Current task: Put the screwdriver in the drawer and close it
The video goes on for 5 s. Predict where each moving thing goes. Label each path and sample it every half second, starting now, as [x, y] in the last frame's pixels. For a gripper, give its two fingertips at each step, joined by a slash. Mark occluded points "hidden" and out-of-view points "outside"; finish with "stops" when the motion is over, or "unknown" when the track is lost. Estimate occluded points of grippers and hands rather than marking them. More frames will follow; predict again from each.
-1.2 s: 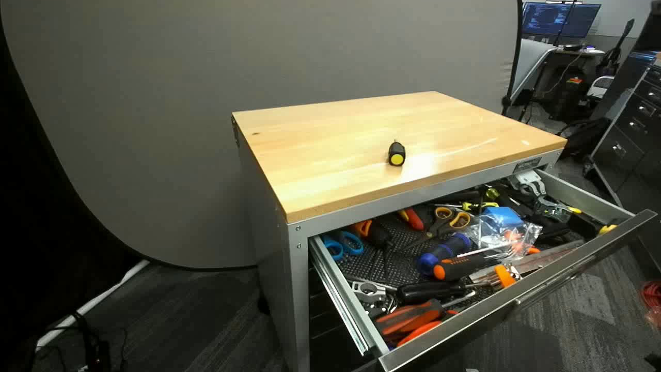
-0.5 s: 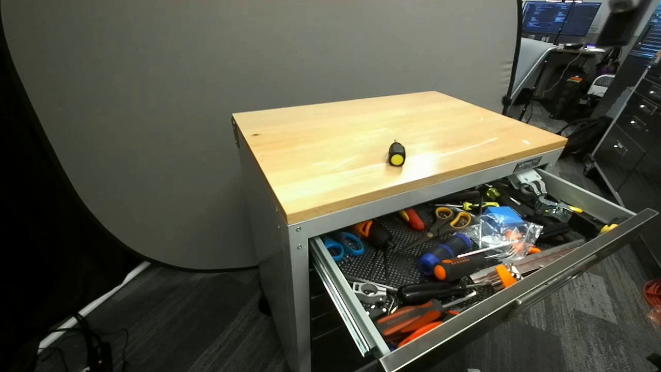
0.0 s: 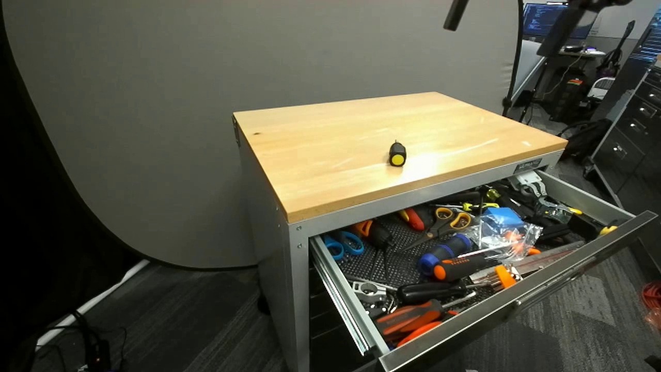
black and yellow screwdriver: [398, 154] [398, 154] [398, 154] [398, 154] [398, 154] [398, 154] [411, 159] [425, 165] [445, 176] [472, 199] [460, 210]
gripper: [539, 56]/[450, 34] [452, 71]/[377, 59] [394, 103]/[339, 93] [403, 111]/[355, 105] [407, 134]/[363, 129] [408, 145]/[375, 142] [404, 154]/[392, 153] [408, 160]/[395, 161] [448, 170]/[433, 172] [474, 197]/[453, 197] [530, 210]/[474, 211]

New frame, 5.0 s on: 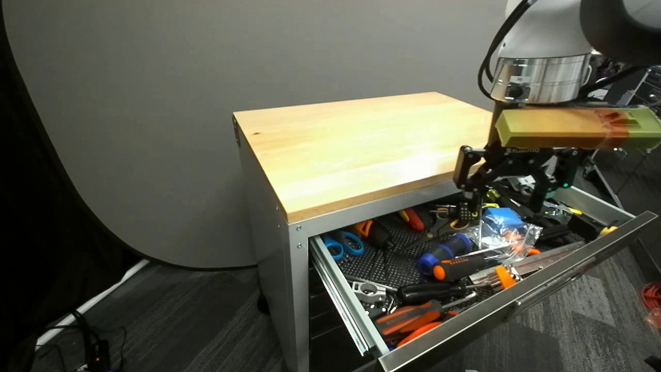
metal tool drawer with black front: [478, 260] [478, 260] [478, 260] [478, 260] [477, 259] [468, 254] [450, 239] [437, 228] stops
gripper: [530, 210]/[474, 211] [591, 220]/[529, 225] [615, 254]/[551, 257] [612, 283]/[561, 283] [593, 299]/[582, 299] [555, 287]/[551, 286] [504, 254]/[502, 253] [465, 225]/[462, 224] [457, 199]/[455, 198] [445, 185]/[433, 181] [450, 143]/[399, 140]

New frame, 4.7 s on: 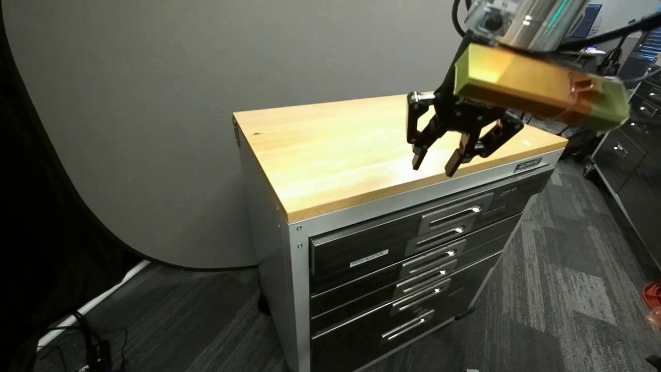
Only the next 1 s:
gripper: [445, 173]/[415, 168] [469, 97]/[409, 98] [473, 42]/[429, 48]

